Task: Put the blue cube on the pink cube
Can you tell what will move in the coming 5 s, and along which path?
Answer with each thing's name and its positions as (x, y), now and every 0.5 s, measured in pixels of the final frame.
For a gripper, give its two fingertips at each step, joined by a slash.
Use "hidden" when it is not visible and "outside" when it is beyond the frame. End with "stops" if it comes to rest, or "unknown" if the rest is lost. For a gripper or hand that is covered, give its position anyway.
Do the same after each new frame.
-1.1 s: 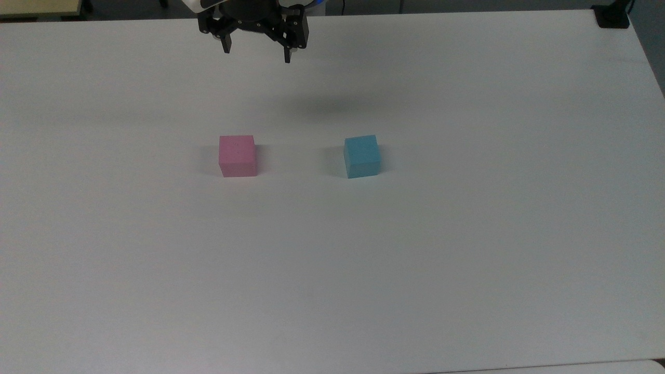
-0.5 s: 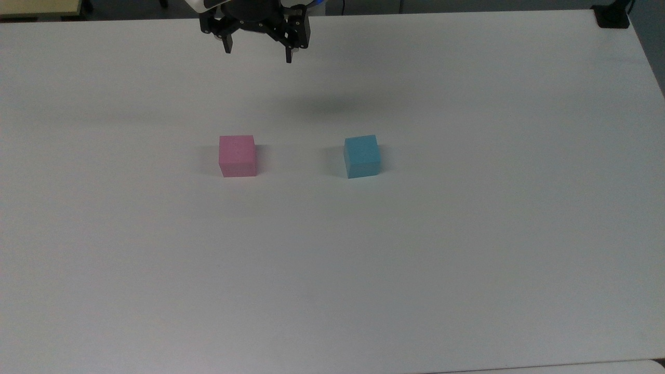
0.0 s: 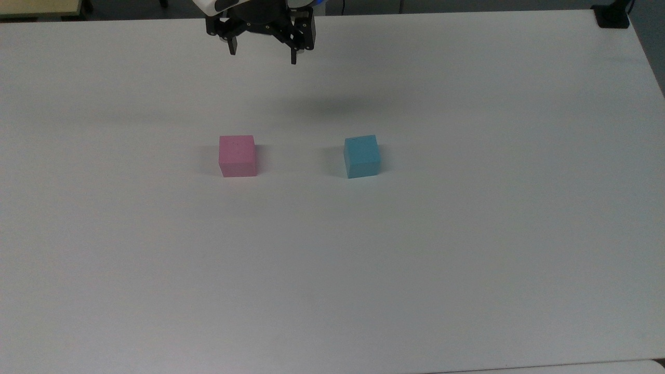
blue cube: (362, 156) (362, 156) (362, 156) (362, 156) (362, 156) (362, 156) (364, 154) (315, 131) (254, 122) (227, 132) (230, 139)
gripper: (237, 51)/(292, 59) (236, 50)/(291, 59) (238, 50)/(293, 59) (275, 65)/(330, 69) (324, 122)/(373, 120) (336, 157)/(378, 153) (350, 160)/(377, 158) (308, 127)/(339, 129) (212, 115)/(244, 119) (215, 131)/(245, 134) (215, 139)/(246, 141)

